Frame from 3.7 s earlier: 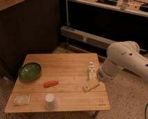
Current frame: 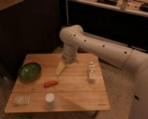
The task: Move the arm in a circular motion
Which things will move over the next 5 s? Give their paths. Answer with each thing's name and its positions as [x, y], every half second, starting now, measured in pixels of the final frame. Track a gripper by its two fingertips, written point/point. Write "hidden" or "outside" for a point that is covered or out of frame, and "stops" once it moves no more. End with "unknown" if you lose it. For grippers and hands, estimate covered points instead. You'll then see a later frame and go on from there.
robot's right gripper: [75, 65]/[59, 77] [82, 68]/[66, 79] [87, 64]/[71, 73] [107, 66]/[89, 73] [127, 80]/[106, 84] [136, 98]/[118, 111] [123, 99]/[104, 115] [104, 105]/outside [84, 99]/outside [68, 95]/outside [56, 85]/[38, 109]

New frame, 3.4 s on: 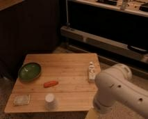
robot's right gripper: [108, 105]/outside [88, 100]/outside [70, 97]/outside [57, 87]/[39, 111] [57, 80]/[39, 101] [61, 74]/[44, 92] [64, 70]/[48, 85] [68, 65]/[52, 77] [75, 65]/[59, 76] [81, 65]/[66, 74] [85, 67]/[70, 76]

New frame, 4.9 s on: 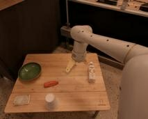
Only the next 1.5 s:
robot's right gripper: [84, 66]/[69, 75] [87, 68]/[72, 77] [84, 70]/[71, 81] [83, 69]/[71, 82]

